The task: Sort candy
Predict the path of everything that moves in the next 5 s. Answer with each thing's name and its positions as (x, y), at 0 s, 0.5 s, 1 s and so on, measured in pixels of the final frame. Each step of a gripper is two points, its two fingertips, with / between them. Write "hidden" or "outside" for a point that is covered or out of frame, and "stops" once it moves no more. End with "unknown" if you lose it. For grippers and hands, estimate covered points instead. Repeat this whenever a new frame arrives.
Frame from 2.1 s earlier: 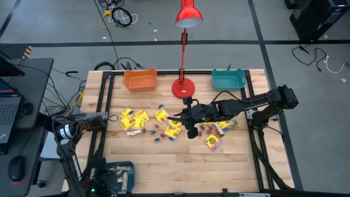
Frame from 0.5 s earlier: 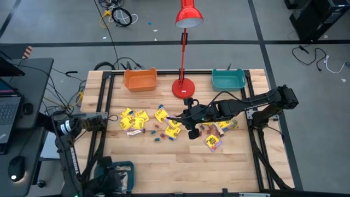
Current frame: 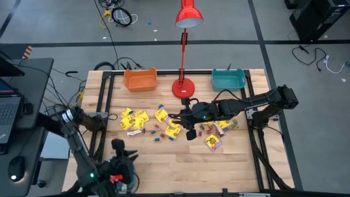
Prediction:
robot's left gripper: (137, 150)/(138, 154) (131, 130)/(132, 133) (129, 133)/(130, 136) (133, 128)/(134, 131) (132, 128)/(135, 133) (134, 130)/(137, 135) (134, 130)/(136, 135) (134, 132)/(136, 134) (136, 133)/(136, 133) (139, 143)/(139, 143) (124, 170)/(124, 170)
robot's right gripper: (172, 121)/(172, 118) (169, 121)/(168, 118) (176, 122)/(175, 119) (190, 118)/(189, 115) (191, 124)/(191, 122) stops

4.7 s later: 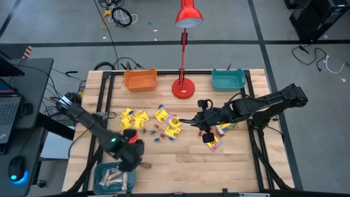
robot's left gripper: (134, 152)/(134, 152) (117, 177)/(117, 177) (118, 183)/(118, 183) (118, 179)/(118, 179) (118, 180)/(119, 180) (118, 179)/(118, 181) (117, 176)/(118, 179) (138, 159)/(139, 162) (154, 138)/(154, 140) (172, 138)/(171, 140) (170, 140)/(169, 142)
robot's right gripper: (191, 126)/(191, 123) (189, 128)/(189, 125) (187, 129)/(187, 126) (186, 129)/(186, 126) (186, 129)/(186, 126) (186, 129)/(186, 127) (193, 127)/(192, 124) (208, 128)/(207, 125) (213, 132)/(213, 129) (218, 122)/(218, 119) (220, 120)/(220, 117)

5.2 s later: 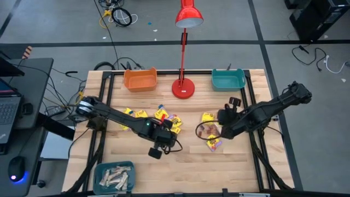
beige wrapped candy bar: (218, 129) (218, 129) (218, 129) (218, 129) (218, 129) (218, 129) (217, 128) (207, 131) (192, 139) (187, 142) (185, 143)
robot's left gripper: (167, 140)/(167, 141) (161, 134)/(160, 135) (161, 135)/(161, 136) (164, 136)/(164, 137) (165, 136)/(165, 137) (165, 136)/(165, 137) (166, 136)/(166, 137) (168, 139)/(168, 141) (172, 140)/(172, 141) (174, 136)/(173, 140) (178, 137)/(178, 143)
robot's right gripper: (221, 117)/(221, 115) (220, 122)/(221, 119) (218, 130)/(220, 126) (217, 131)/(220, 128) (217, 132)/(220, 129) (218, 132)/(220, 129) (218, 130)/(218, 130) (204, 131)/(204, 131) (192, 141)/(192, 141) (187, 145)/(187, 145) (186, 143)/(186, 143)

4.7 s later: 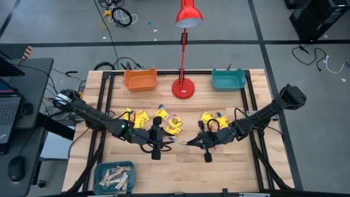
beige wrapped candy bar: (185, 143) (185, 143) (184, 142) (182, 142) (165, 161) (149, 180) (135, 189) (120, 186) (114, 178) hidden hidden
robot's left gripper: (174, 135)/(174, 141) (179, 136)/(179, 143) (180, 138)/(180, 144) (180, 140)/(180, 141) (177, 147)/(177, 147) (154, 177)/(154, 177) (131, 193)/(131, 193) (121, 189)/(121, 189) (110, 174)/(110, 174) (109, 171)/(110, 171) (104, 174)/(106, 176)
robot's right gripper: (186, 144)/(186, 144) (186, 143)/(186, 143) (185, 142)/(185, 142) (185, 142)/(185, 142) (190, 140)/(190, 137) (196, 132)/(196, 129) stops

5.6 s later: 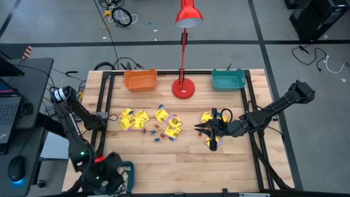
robot's left gripper: (124, 179)/(124, 182) (142, 160)/(143, 163) (153, 125)/(154, 128) (153, 110)/(153, 113) (163, 108)/(163, 111) (169, 114)/(168, 117) (165, 113)/(165, 114) (157, 117)/(157, 118) (156, 116)/(156, 117) stops
robot's right gripper: (195, 129)/(195, 127) (194, 125)/(194, 123) (186, 114)/(187, 112) (185, 105)/(186, 103) (186, 102)/(187, 101) (197, 105)/(198, 104) (211, 114)/(212, 113) (206, 117)/(206, 116) (188, 114)/(189, 112) (196, 113)/(196, 112) (203, 120)/(203, 118)

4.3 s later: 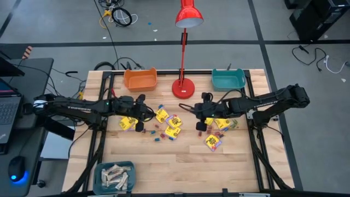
robot's right gripper: (191, 112)/(191, 110) (201, 117)/(201, 115) (205, 124)/(205, 121) (201, 128)/(202, 124) (201, 130)/(202, 127) (200, 130)/(201, 127) (200, 129)/(200, 128) (193, 123)/(193, 122) (197, 97)/(198, 95) (217, 72)/(218, 72) (223, 77)/(224, 77)

